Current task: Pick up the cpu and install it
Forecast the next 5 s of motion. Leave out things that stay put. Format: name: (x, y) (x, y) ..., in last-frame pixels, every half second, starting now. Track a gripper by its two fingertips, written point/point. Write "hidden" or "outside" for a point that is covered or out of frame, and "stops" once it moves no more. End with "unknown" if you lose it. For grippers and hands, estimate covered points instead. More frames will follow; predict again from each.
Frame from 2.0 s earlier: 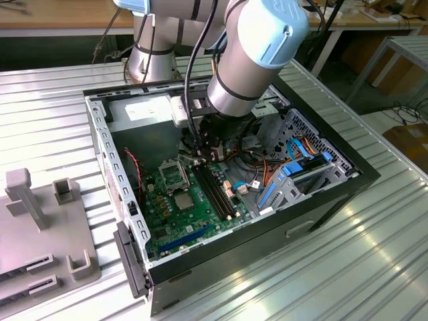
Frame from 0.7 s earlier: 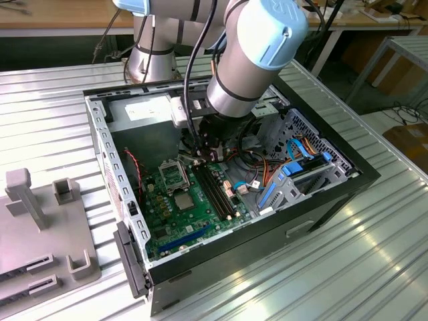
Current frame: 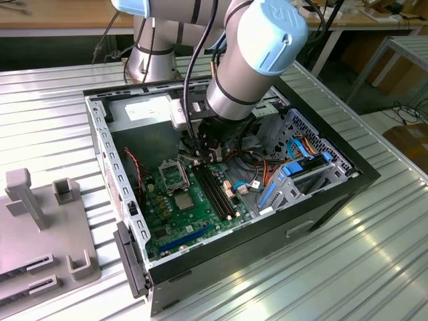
gripper: (195, 154)/(195, 154) (192, 157)/(193, 157) (192, 157)/(192, 158) (191, 158)/(191, 158) (191, 158)/(191, 158) (192, 159)/(192, 159) (192, 159)/(192, 159) (192, 160)/(192, 160) (190, 160)/(190, 160) stops

